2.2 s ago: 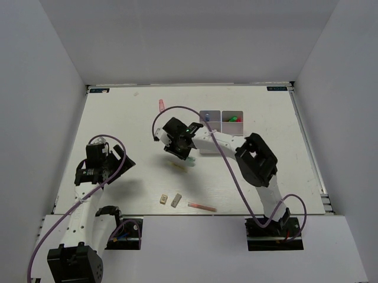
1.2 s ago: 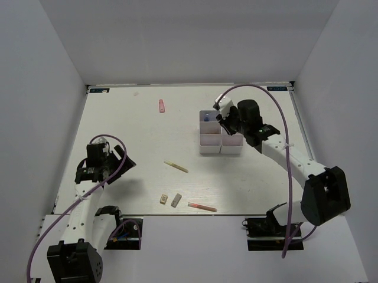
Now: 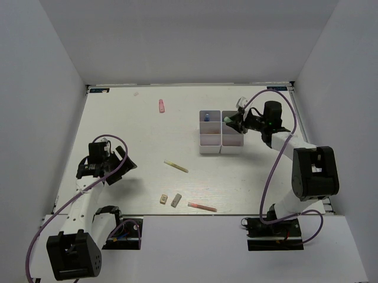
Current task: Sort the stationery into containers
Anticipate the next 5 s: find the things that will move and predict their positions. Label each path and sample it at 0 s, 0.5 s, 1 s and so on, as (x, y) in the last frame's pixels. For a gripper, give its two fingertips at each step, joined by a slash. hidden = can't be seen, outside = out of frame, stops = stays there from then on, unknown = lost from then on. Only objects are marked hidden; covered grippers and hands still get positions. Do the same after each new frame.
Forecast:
short pink item: (161, 106) (161, 106) (161, 106) (161, 106) (161, 106) (161, 106) (161, 106) (164, 106) (171, 106) (196, 108) (216, 113)
robot's left gripper: (122, 176)/(135, 166) (122, 176)/(135, 166) (142, 143)/(154, 138) (158, 108)/(171, 106) (160, 99)/(173, 98) (153, 108)/(165, 107) (156, 108)/(164, 107) (158, 110)/(162, 109) (168, 107)/(172, 106) (193, 109)/(197, 108) (215, 114)/(217, 114)
robot's right gripper: (227, 122)/(229, 118) (227, 125)/(232, 115) (232, 120)/(239, 109) (240, 153)/(240, 153) (239, 153)/(239, 153) (239, 154)/(239, 154) (239, 154)/(239, 154) (240, 155)/(240, 155) (238, 156)/(241, 154) (240, 154)/(243, 152) (244, 151)/(249, 149)

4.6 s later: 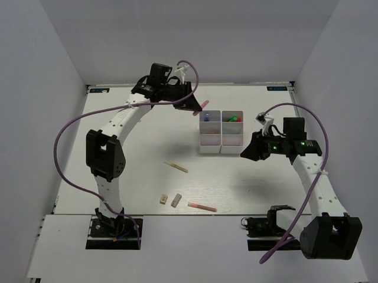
short pink item: (201, 108) (218, 115) (226, 123) (233, 125) (237, 127) (237, 127) hidden hidden hidden hidden hidden
robot's left gripper: (199, 110)/(202, 110) (215, 116)/(218, 117) (224, 128)/(226, 131) (228, 123)/(231, 127) (235, 128)/(236, 132) (233, 123)/(235, 128) (231, 124)/(233, 129) (230, 124)/(232, 130) (233, 127)/(233, 127) (178, 121)/(191, 121) (160, 157)/(169, 150)
robot's right gripper: (241, 154)/(245, 152) (246, 151)/(250, 149) (250, 147)/(256, 146) (253, 147)/(258, 146) (254, 146)/(259, 145) (255, 146)/(260, 145) (255, 146)/(261, 145) (255, 146)/(260, 145) (255, 146)/(260, 145) (249, 148)/(255, 146) (249, 149)/(251, 148)

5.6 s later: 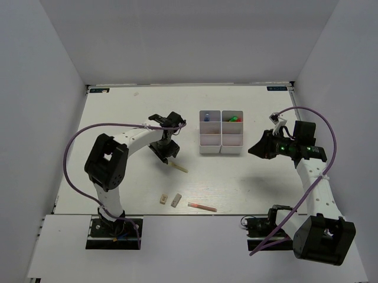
yellow pen: (176, 166) (176, 167) (175, 168) (179, 161) hidden hidden hidden hidden (208, 141) hidden hidden
robot's left gripper: (167, 163)/(174, 157) (166, 168)/(172, 163) (169, 166)/(170, 165) (176, 156)/(177, 156) (202, 135)/(204, 136) (220, 122)/(221, 123) (215, 127)/(216, 127) (207, 125)/(221, 134) (151, 127)/(166, 131) (116, 150)/(135, 145) (107, 153)/(126, 146)
robot's right gripper: (249, 150)/(251, 149) (249, 150)/(251, 149) (249, 150)/(251, 149) (249, 150)/(251, 149) (249, 150)/(251, 149) (249, 150)/(251, 149) (249, 150)/(251, 149) (247, 151)/(254, 149) (234, 168)/(236, 161) (210, 187)/(211, 178) (195, 194)/(197, 182)

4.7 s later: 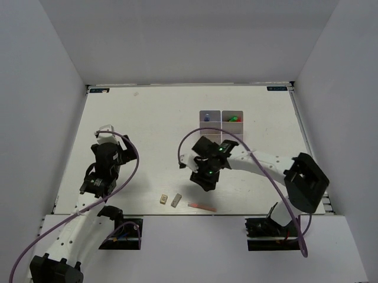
orange pen: (203, 207) (203, 207) (203, 207) (203, 207) (203, 205) (205, 198) (207, 188) (207, 148) (208, 140) stops
robot's left gripper: (112, 151)/(131, 146) (106, 153)/(125, 146) (104, 153)/(123, 146) (102, 152)/(122, 145) (101, 152)/(121, 145) (101, 152)/(121, 145) (101, 152)/(121, 145) (101, 152)/(121, 145) (102, 152)/(122, 145) (103, 152)/(122, 145) (132, 147)/(136, 147)
robot's right gripper: (206, 190)/(207, 181) (192, 195)/(195, 183) (190, 205)/(192, 192) (191, 208)/(192, 198) (193, 204)/(194, 198) (197, 197)/(197, 195) (199, 187)/(199, 187) (195, 141)/(195, 141) (201, 131)/(201, 131) (201, 132)/(201, 132) (205, 140)/(209, 130)

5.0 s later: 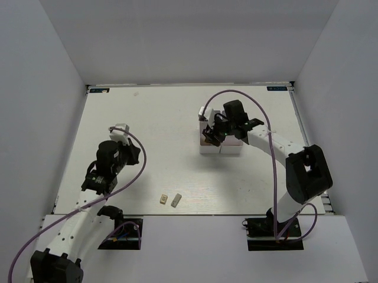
small tan eraser: (164, 199) (164, 199) (164, 199) (164, 199) (164, 198) (178, 184) (225, 148) hidden hidden hidden (229, 143)
robot's left gripper: (139, 149)/(139, 149) (154, 169)/(166, 171) (153, 192)/(162, 194) (160, 193)/(169, 196) (161, 197)/(166, 198) (182, 177)/(186, 179) (232, 141)/(236, 143) (234, 138)/(237, 140) (231, 135)/(234, 137) (230, 135)/(235, 139) (233, 137)/(234, 138)
robot's right gripper: (205, 140)/(208, 131) (209, 147)/(216, 135) (229, 166)/(237, 158) (231, 163)/(241, 155) (231, 162)/(241, 154) (242, 155)/(242, 155) (249, 148)/(249, 148) stops

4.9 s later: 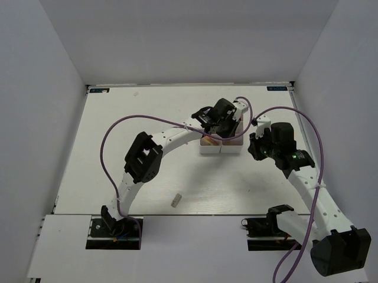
grey eraser: (176, 200) (176, 200) (176, 200) (176, 200) (176, 200) (183, 188) (214, 156) (227, 142) stops
robot's left gripper: (233, 136)/(234, 137) (210, 144)/(221, 153) (166, 187)/(174, 192) (173, 190)/(182, 194) (175, 193)/(182, 197) (179, 191)/(180, 192) (221, 145)/(222, 146) (233, 132)/(234, 133) (239, 129)/(240, 130) (234, 129)/(235, 130) (231, 127)/(236, 132)
robot's right gripper: (249, 149)/(250, 149) (243, 152)/(254, 147) stops

